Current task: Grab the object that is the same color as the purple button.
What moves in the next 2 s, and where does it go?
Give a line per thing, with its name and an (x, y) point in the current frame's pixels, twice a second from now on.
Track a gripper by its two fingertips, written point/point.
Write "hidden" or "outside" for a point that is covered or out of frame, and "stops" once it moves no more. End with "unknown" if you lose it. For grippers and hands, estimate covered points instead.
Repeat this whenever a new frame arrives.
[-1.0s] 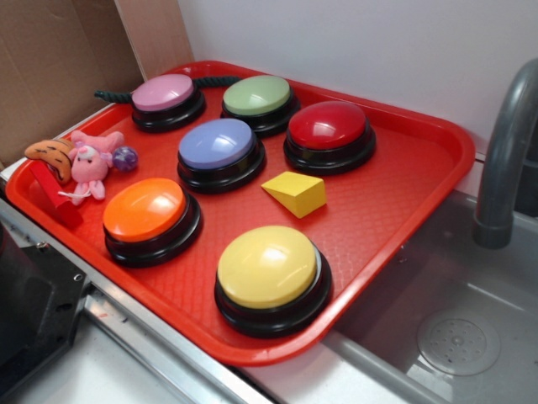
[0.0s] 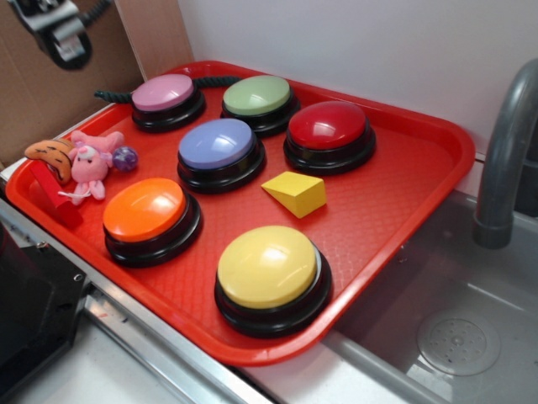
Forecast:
robot's right gripper: (54, 33)/(82, 57) (113, 90)/(121, 120) (128, 121)/(127, 152) (137, 139)/(136, 171) (143, 148)/(142, 169)

